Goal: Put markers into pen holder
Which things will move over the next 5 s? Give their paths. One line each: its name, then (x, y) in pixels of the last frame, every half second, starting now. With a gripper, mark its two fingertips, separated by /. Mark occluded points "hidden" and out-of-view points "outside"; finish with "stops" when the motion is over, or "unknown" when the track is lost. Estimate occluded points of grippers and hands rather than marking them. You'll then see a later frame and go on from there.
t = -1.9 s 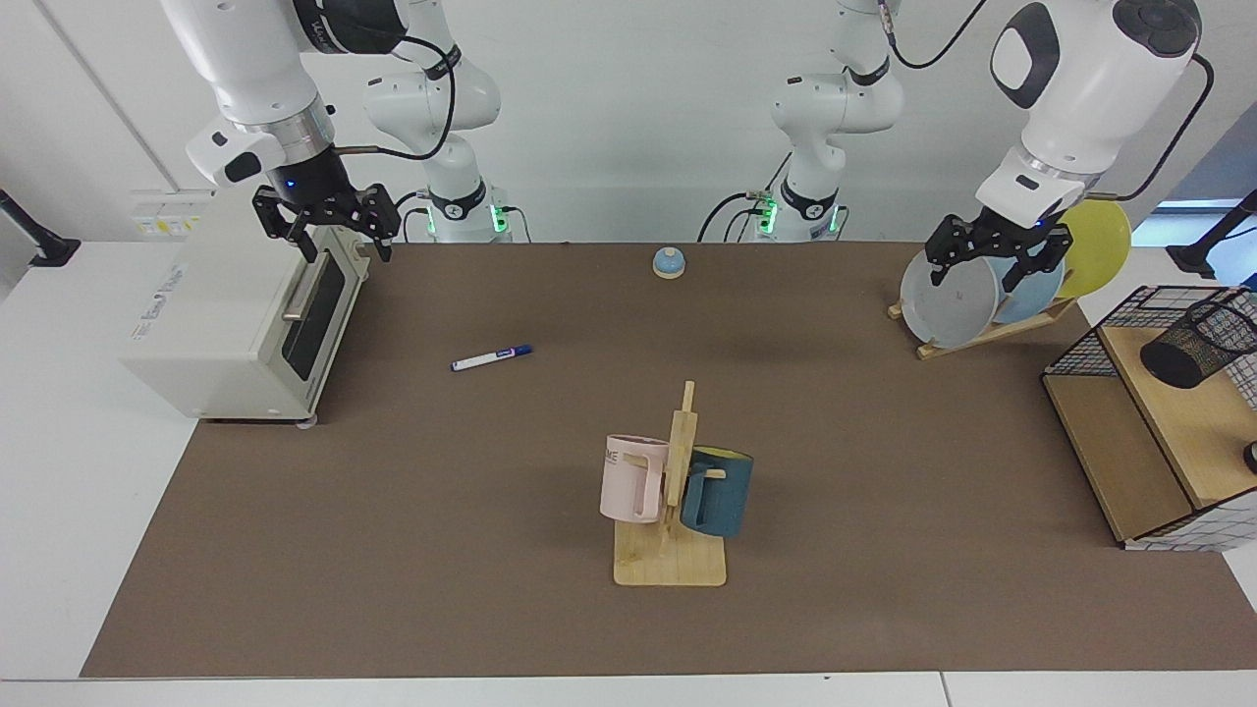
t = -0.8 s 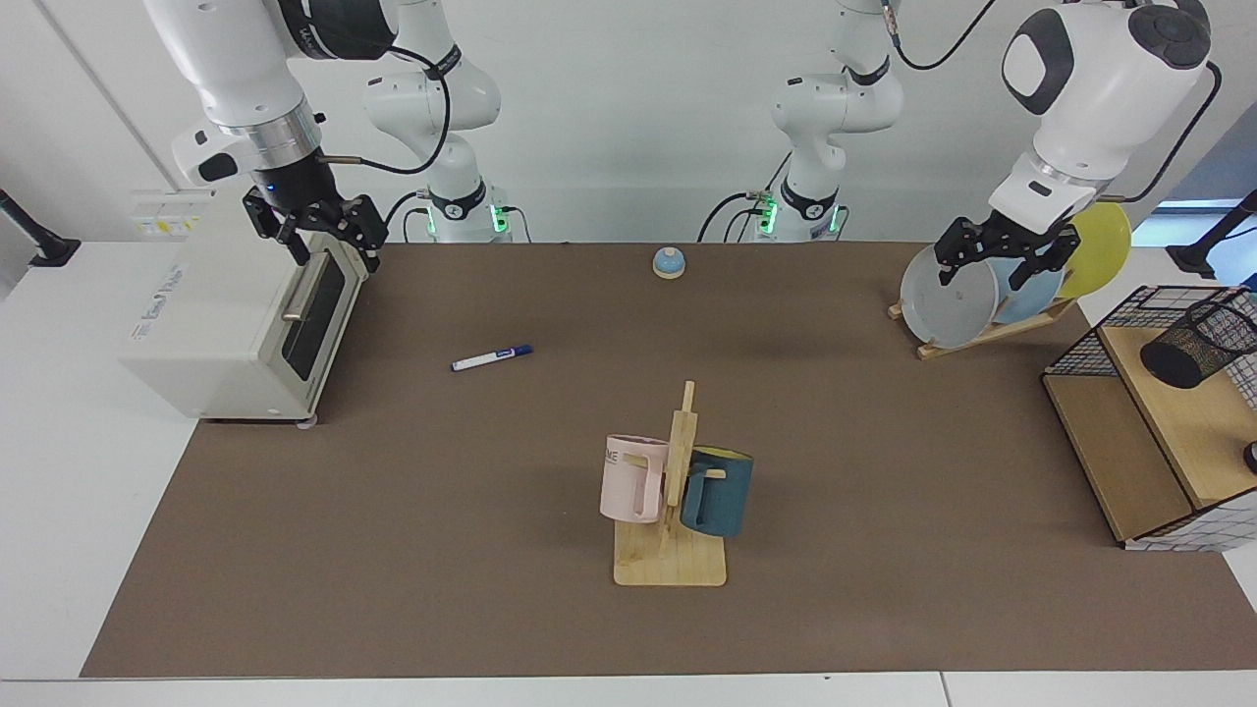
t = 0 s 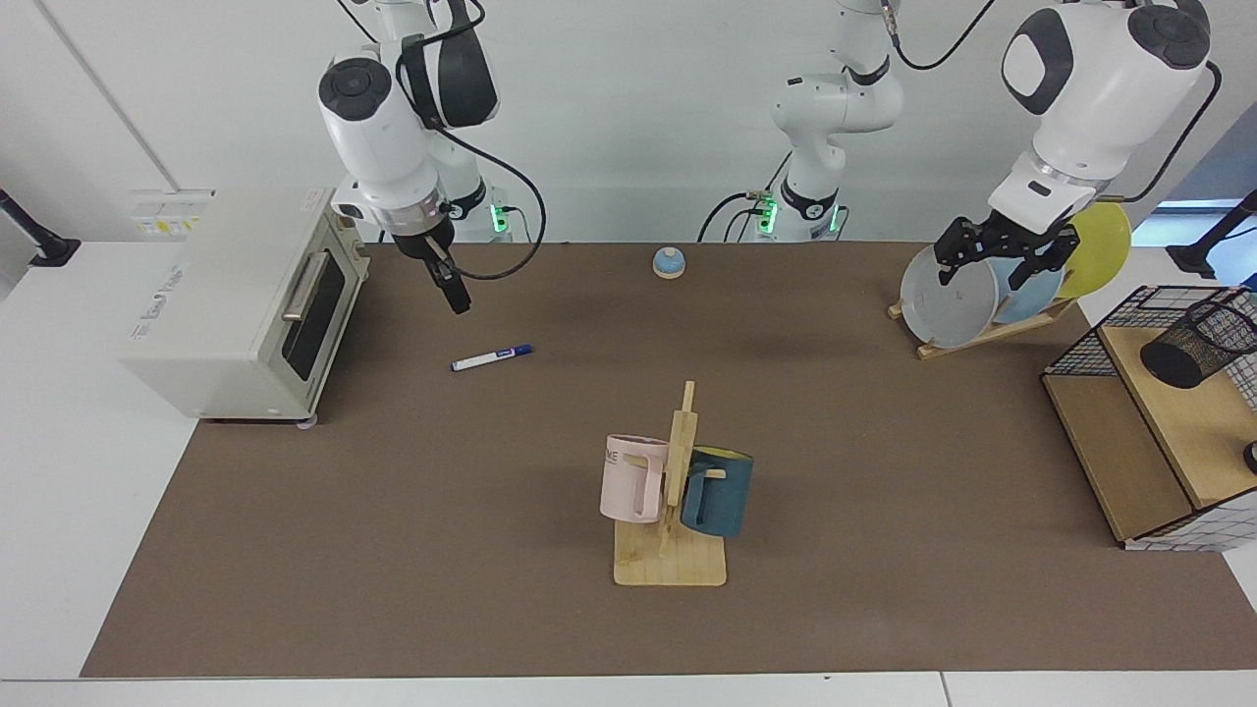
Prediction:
white marker with blue cap: (491, 357) (491, 357) (491, 357) (491, 357) (491, 357) (493, 354) (495, 345) (547, 320) (636, 282) (706, 260) (741, 250)
robot's left gripper: (945, 282)/(1011, 286) (945, 282)/(1011, 286) (938, 282)/(1004, 287) (930, 281)/(996, 287) (909, 282)/(975, 288) (909, 281)/(976, 287) (909, 281)/(975, 287) (868, 276)/(934, 289) (820, 261)/(877, 294) (795, 248)/(832, 293) (798, 244)/(814, 293)
robot's right gripper: (438, 268)/(462, 310) (460, 286)/(475, 329) (459, 315)/(469, 355) (451, 329)/(458, 368) (457, 333)/(464, 373) (462, 341)/(468, 370) (464, 353)/(465, 360) (513, 332)/(514, 340) (603, 297)/(604, 305) (678, 276)/(679, 283) (703, 268)/(703, 275)

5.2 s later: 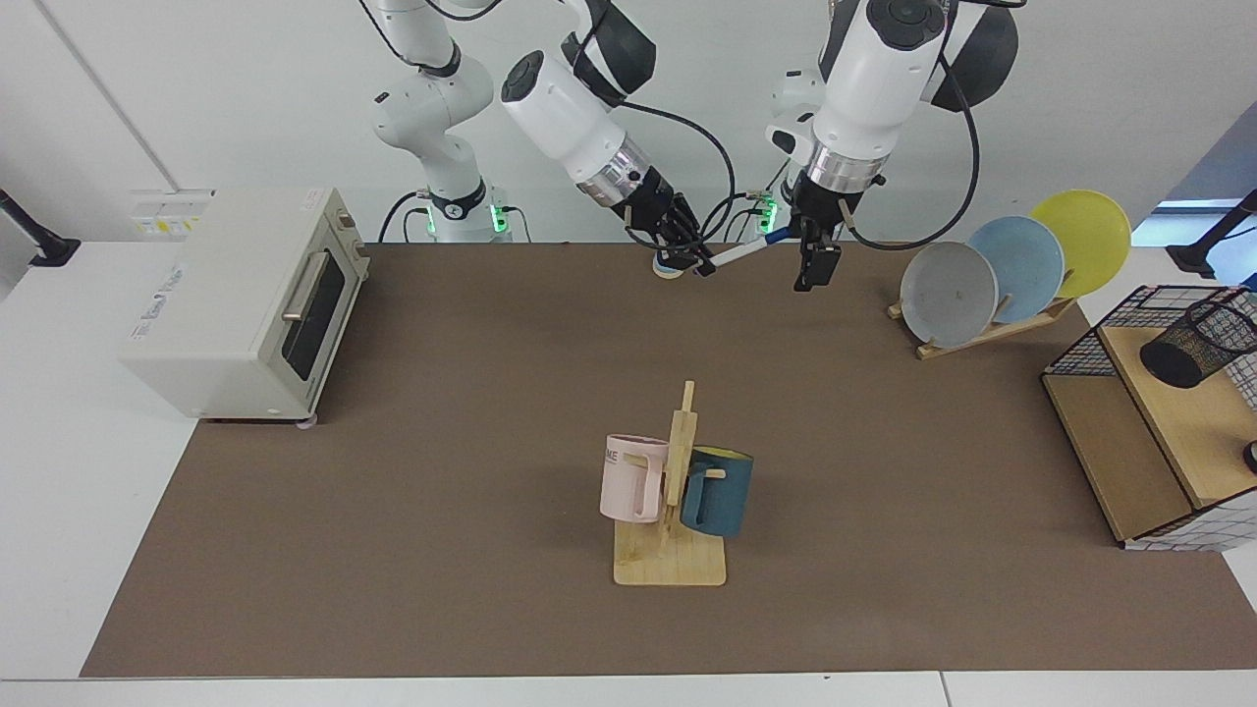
white marker with blue cap: (748, 247) (753, 250) (758, 245) (759, 245) (776, 247) (844, 258) (965, 273) (1091, 270) (1196, 274) (1234, 290) (1237, 299)
robot's left gripper: (792, 240)/(801, 290) (794, 228)/(797, 277) (778, 233)/(778, 264) (780, 244)/(780, 253) (793, 244)/(793, 253) (871, 248)/(874, 257) (1000, 256)/(1007, 264) (1124, 239)/(1134, 246) (1235, 234)/(1247, 241) outside outside
robot's right gripper: (711, 265)/(710, 272) (715, 267)/(715, 274) (727, 259)/(726, 266) (729, 258)/(729, 265) (728, 250)/(729, 270) (639, 245)/(665, 280) (492, 250)/(538, 271) (371, 235)/(433, 244) (288, 223)/(357, 226) (283, 226)/(356, 226) (294, 225)/(367, 223)

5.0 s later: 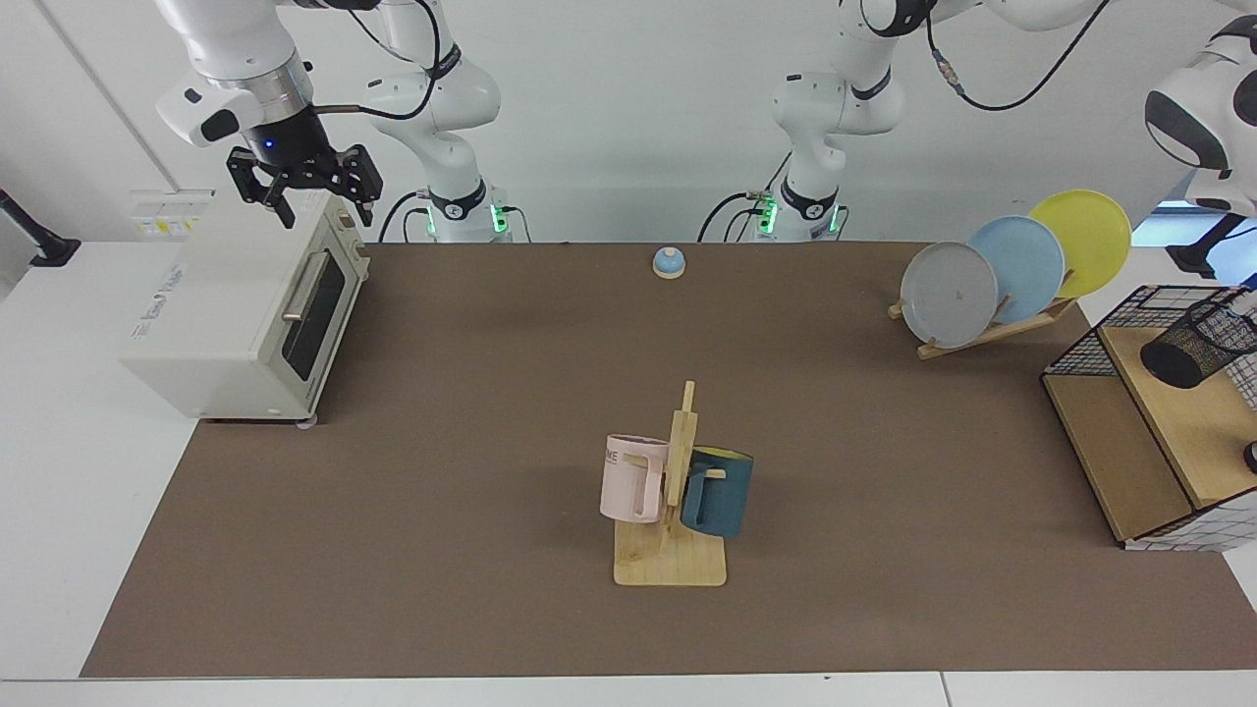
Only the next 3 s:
white marker with blue cap: (1237, 298) (1224, 325) (1218, 347) stops
robot's left gripper: outside outside (1166, 292)/(1212, 345) (1041, 317)/(1097, 361) (948, 331)/(1009, 351) (927, 340)/(988, 341) (926, 303)/(991, 306)

